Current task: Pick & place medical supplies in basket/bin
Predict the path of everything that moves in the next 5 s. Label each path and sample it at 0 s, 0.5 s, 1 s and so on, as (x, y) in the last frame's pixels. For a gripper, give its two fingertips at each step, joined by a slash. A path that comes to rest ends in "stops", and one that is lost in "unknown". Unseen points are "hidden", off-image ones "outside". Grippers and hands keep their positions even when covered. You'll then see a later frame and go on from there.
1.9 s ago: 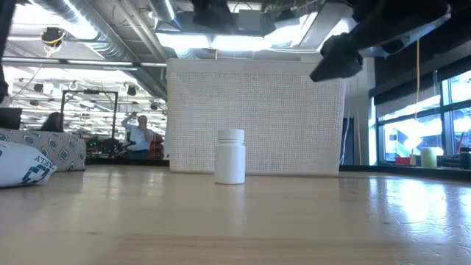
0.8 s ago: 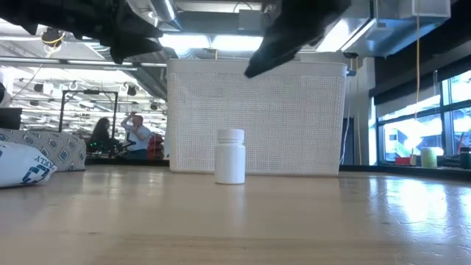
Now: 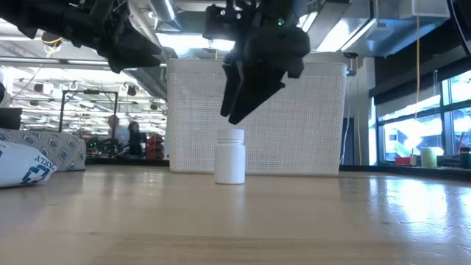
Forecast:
white pill bottle: (230, 157) (230, 157) (228, 156) (229, 146) (236, 121) (232, 31) hidden hidden hidden hidden hidden
robot's right gripper: (232, 121)/(224, 114) (230, 138)/(224, 131) (231, 152)/(224, 145) (228, 150)/(225, 146) (238, 111)/(233, 113) outside (249, 40)/(255, 42) (254, 100)/(260, 102) (258, 129)/(264, 130) (259, 139)/(265, 139) (259, 139)/(266, 139)

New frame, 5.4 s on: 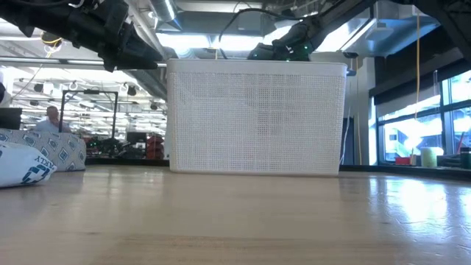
robot's left gripper: (158, 67)/(162, 60) (158, 67)/(162, 60) (158, 67)/(162, 60) (158, 67)/(162, 60) (158, 67)/(162, 60) (158, 67)/(162, 60) (165, 48)/(163, 37) (155, 47)/(153, 37) (109, 51)/(96, 32) outside outside
robot's right gripper: (258, 139)/(267, 139) (257, 139)/(268, 140) (250, 127)/(261, 129) (254, 84)/(265, 90) (290, 10)/(299, 20) (382, 33)/(377, 47) (426, 71)/(396, 93) (427, 66)/(396, 91) (421, 68)/(392, 90) (404, 72)/(381, 91) (404, 72)/(381, 91)

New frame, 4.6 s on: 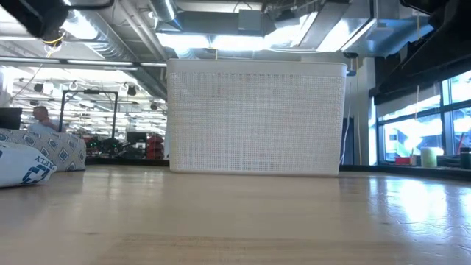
white soft pack with blue logos: (16, 165) (16, 165) (60, 167) (174, 172) (174, 172) (174, 172) (175, 172) (187, 172) (187, 173) (168, 173) (177, 173)
robot's left gripper: outside outside (27, 140)/(27, 140) (203, 130)/(203, 130) (137, 100)/(137, 100) (98, 152)/(98, 152) (118, 170)/(118, 170) (146, 188)/(146, 188) (151, 189)/(151, 189) (152, 189)/(152, 189) (162, 184)/(162, 184)
robot's right gripper: (404, 72)/(381, 91) (404, 72)/(381, 91) (403, 70)/(382, 91) (401, 71)/(381, 92) (361, 76)/(362, 107) (304, 100)/(312, 133) (276, 118)/(287, 153) (248, 130)/(262, 169) (242, 136)/(257, 178) (250, 142)/(269, 185) (243, 157)/(269, 191)

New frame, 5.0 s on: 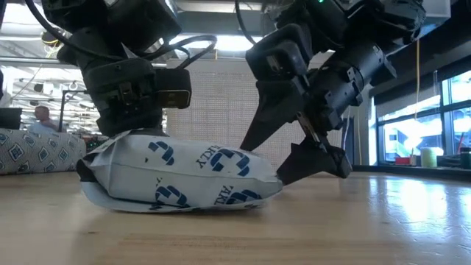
white soft pack with blue logos: (177, 173) (179, 170) (181, 167) (194, 114) (221, 29) (244, 13) (259, 43) hidden hidden hidden hidden
robot's left gripper: (162, 184)/(162, 184) (166, 193)/(166, 193) (182, 183)/(182, 183) (173, 135)/(172, 132) (173, 46)/(172, 40) (171, 35)/(170, 31) (168, 39)/(168, 35) (165, 45)/(164, 41) (165, 45)/(164, 41) (162, 48)/(161, 44) (162, 48)/(161, 44)
robot's right gripper: (243, 157)/(269, 191) (215, 143)/(237, 181) (214, 136)/(225, 163) (219, 131)/(226, 158) outside outside (265, 40)/(269, 39) (265, 93)/(263, 87) (268, 119)/(265, 112) (268, 124)/(264, 117) (269, 126)/(264, 113)

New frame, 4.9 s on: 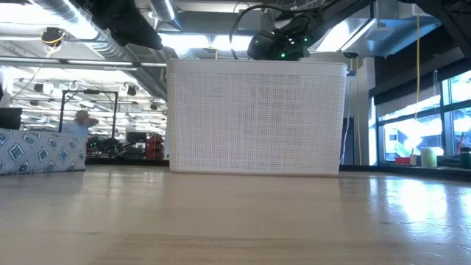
robot's left gripper: (162, 48)/(161, 44) (162, 48)/(161, 44) (162, 48)/(161, 44) (163, 48)/(162, 45) (161, 43)/(160, 39) (177, 9)/(176, 4) (159, 27)/(159, 23) (140, 42)/(139, 37) (134, 67)/(134, 62) (132, 83)/(133, 79) (132, 84)/(133, 81)
robot's right gripper: (269, 127)/(264, 115) (267, 122)/(263, 109) (263, 123)/(259, 110) (254, 104)/(256, 91) (292, 16)/(294, 29) outside/(341, 22) (395, 3)/(371, 30) (389, 28)/(369, 49) (377, 50)/(360, 70) (365, 69)/(357, 86) (366, 73)/(356, 82)

